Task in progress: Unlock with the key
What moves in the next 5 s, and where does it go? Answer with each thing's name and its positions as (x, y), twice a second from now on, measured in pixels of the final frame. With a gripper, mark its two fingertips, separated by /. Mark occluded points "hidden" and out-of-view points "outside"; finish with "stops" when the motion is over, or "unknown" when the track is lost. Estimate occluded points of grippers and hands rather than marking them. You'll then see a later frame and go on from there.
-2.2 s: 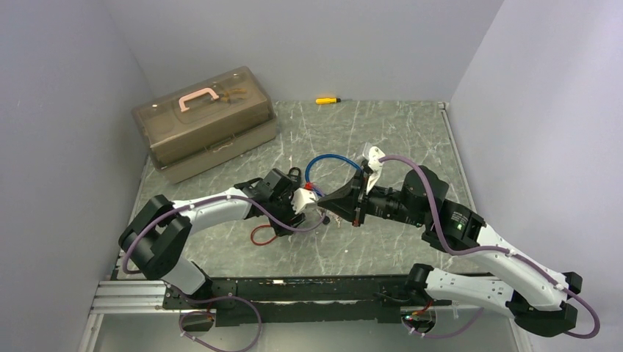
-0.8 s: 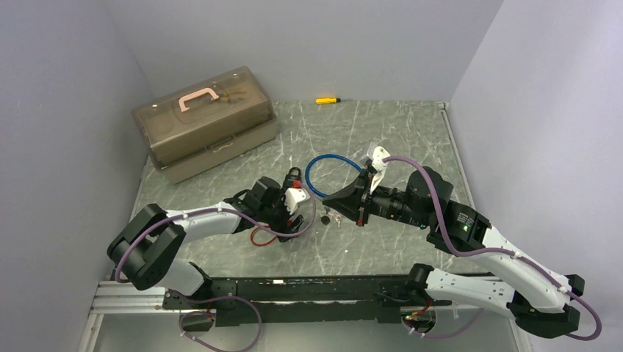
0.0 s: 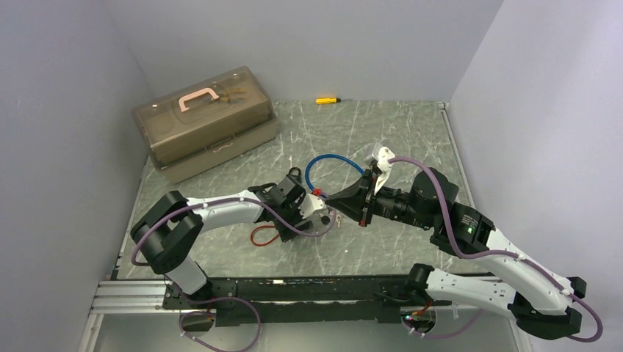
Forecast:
red cable padlock: (272, 234) (271, 235) (271, 235) (261, 228) (249, 206) hidden (254, 181) (255, 181) (259, 186) (255, 216) (247, 247)
small silver key: (324, 201) (321, 197) (325, 198) (325, 195) (318, 192) (307, 200) (307, 206) (302, 208) (297, 209) hidden hidden
robot's left gripper: (285, 217)/(293, 237) (288, 223)/(292, 235) (287, 225)/(289, 236) (277, 227)/(278, 234) (267, 197)/(268, 207) (265, 181)/(265, 191) (266, 189)/(266, 198) (273, 189)/(272, 196) (274, 190)/(273, 199) (273, 231)/(269, 242) (267, 242)/(263, 251)
robot's right gripper: (326, 199)/(326, 198) (323, 195)/(323, 195) (327, 195)/(327, 195) (330, 192)/(330, 192) (318, 190)/(318, 190) (312, 197)/(312, 197) (312, 204)/(312, 204) (304, 211)/(305, 211) (301, 207)/(301, 207) (299, 216)/(299, 215) (300, 248)/(300, 247)

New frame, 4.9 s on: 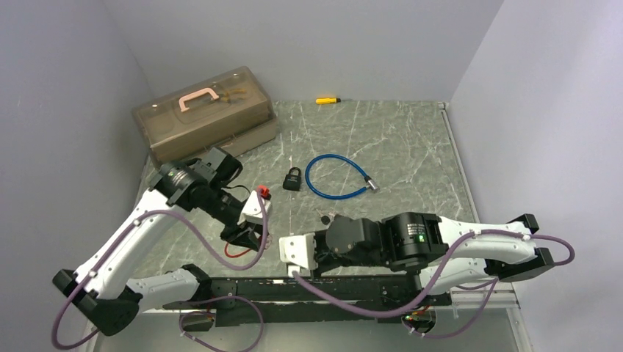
red cable padlock: (247, 246) (247, 253) (246, 260) (246, 263) (245, 264) (245, 265) (245, 265) (244, 265) (241, 260) (239, 255) (240, 242)
robot's left gripper: (267, 241)/(263, 250) (266, 254)/(261, 263) (268, 255)/(264, 263) (268, 257)/(264, 265) (267, 257)/(263, 265) (267, 260)/(263, 268) (267, 260)/(263, 268) (266, 258)/(263, 266) (263, 252)/(261, 260) (264, 247)/(262, 255) (266, 236)/(266, 242)
robot's right gripper: (300, 247)/(300, 246) (292, 254)/(292, 253) (283, 255)/(283, 254) (278, 256)/(278, 256) (277, 258)/(277, 258) (276, 257)/(276, 257) (276, 259)/(275, 258) (273, 259)/(272, 258) (271, 254)/(270, 254) (271, 250)/(271, 249) (274, 244)/(274, 243)

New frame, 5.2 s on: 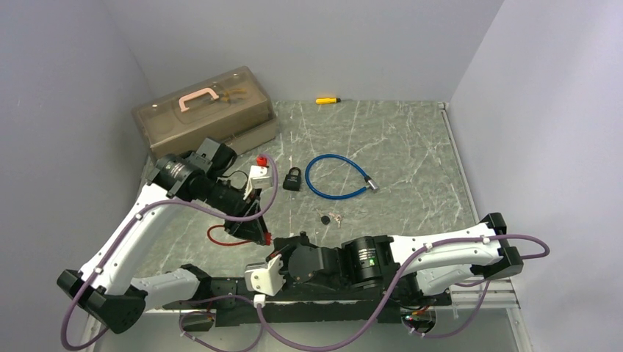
red cable padlock: (240, 235) (243, 229) (251, 251) hidden hidden hidden (288, 250) stops
small silver key: hidden hidden hidden hidden hidden hidden (294, 221) (284, 224) (276, 227) (276, 224) (276, 222)
robot's left gripper: (267, 235)/(266, 242) (269, 231)/(268, 238) (276, 215)/(276, 215) (260, 192)/(263, 210) (257, 218)/(252, 247) (256, 207)/(255, 237) (277, 197)/(274, 224) (281, 202)/(274, 230) (278, 216)/(273, 233) (275, 225)/(275, 226) (272, 227)/(272, 227)
robot's right gripper: (274, 242)/(274, 242) (274, 242)/(274, 242) (254, 257)/(254, 257) (268, 254)/(268, 254) (273, 238)/(273, 237) (287, 220)/(287, 220) (301, 217)/(302, 216) (282, 222)/(282, 221) (274, 221)/(274, 221) (274, 218)/(274, 218) (277, 226)/(283, 211)

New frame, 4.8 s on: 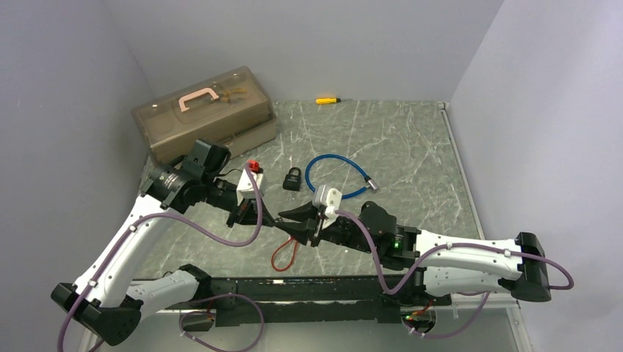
small silver key: (276, 222) (276, 222) (275, 223) (275, 223) (275, 223) (275, 223) (275, 223) (275, 222) (275, 221) (286, 221) (301, 226)
robot's left gripper: (274, 225)/(274, 225) (270, 231)/(270, 231) (269, 225)/(269, 225) (269, 225)/(269, 225) (269, 225)/(269, 225) (269, 225)/(269, 225) (269, 225)/(269, 225) (269, 225)/(269, 225) (268, 225)/(268, 225) (273, 210)/(272, 230) (281, 213)/(283, 229)
robot's right gripper: (274, 223)/(277, 215) (282, 207)/(286, 192) (279, 227)/(280, 217) (276, 226)/(277, 218) (274, 219)/(274, 218) (276, 220)/(276, 219) (278, 224)/(281, 211) (275, 221)/(276, 215) (276, 220)/(276, 218) (285, 218)/(286, 217) (311, 226)/(312, 225)

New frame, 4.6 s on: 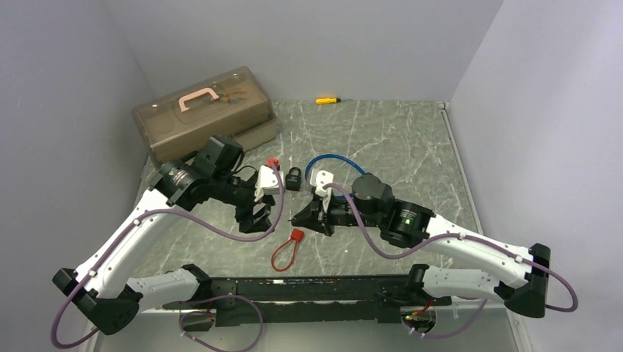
small silver key: (290, 221) (305, 227) (298, 226) (290, 225) (285, 223) (281, 220) (278, 219) (278, 221) (278, 221) (283, 220) (295, 219)
robot's left gripper: (274, 206)/(274, 230) (287, 208)/(287, 228) (291, 218)/(285, 238) (288, 227)/(288, 228) (284, 222)/(284, 222) (276, 225)/(276, 225) (275, 224)/(275, 224) (274, 225)/(274, 225) (274, 225)/(274, 225) (274, 225)/(274, 225) (276, 207)/(276, 235)
robot's right gripper: (293, 220)/(294, 219) (308, 226)/(309, 225) (294, 224)/(294, 223) (290, 222)/(290, 220) (288, 222)/(289, 218) (290, 223)/(294, 208) (284, 218)/(287, 208) (279, 219)/(281, 210) (279, 221)/(280, 216) (280, 219)/(280, 218) (293, 217)/(293, 217)

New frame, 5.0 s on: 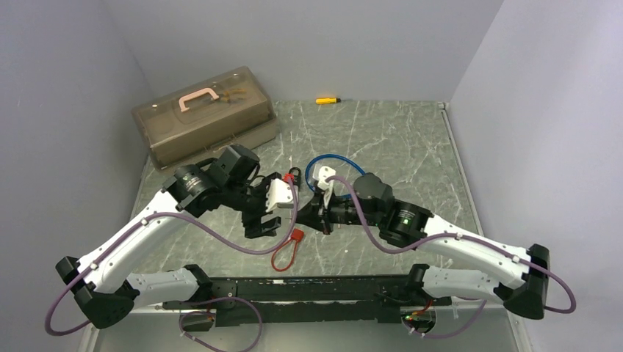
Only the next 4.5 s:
red cable padlock: (288, 250) (288, 250) (288, 250) (288, 252) (289, 253) (283, 246) (263, 241) (250, 237) stops
small silver key: (294, 219) (319, 216) (336, 212) (340, 206) (342, 207) (338, 209) (321, 214) (310, 216) stops
robot's left gripper: (276, 207)/(276, 235) (283, 223)/(291, 239) (289, 232)/(299, 243) (297, 238)/(302, 247) (299, 238)/(304, 252) (292, 239)/(293, 243) (270, 227)/(266, 235) (257, 238)/(252, 248) stops
robot's right gripper: (293, 217)/(293, 217) (331, 217)/(331, 216) (341, 210)/(341, 209) (343, 205)/(343, 205) (344, 205)/(345, 205) (348, 202)/(348, 201) (336, 198)/(336, 197) (311, 215)/(311, 214) stops

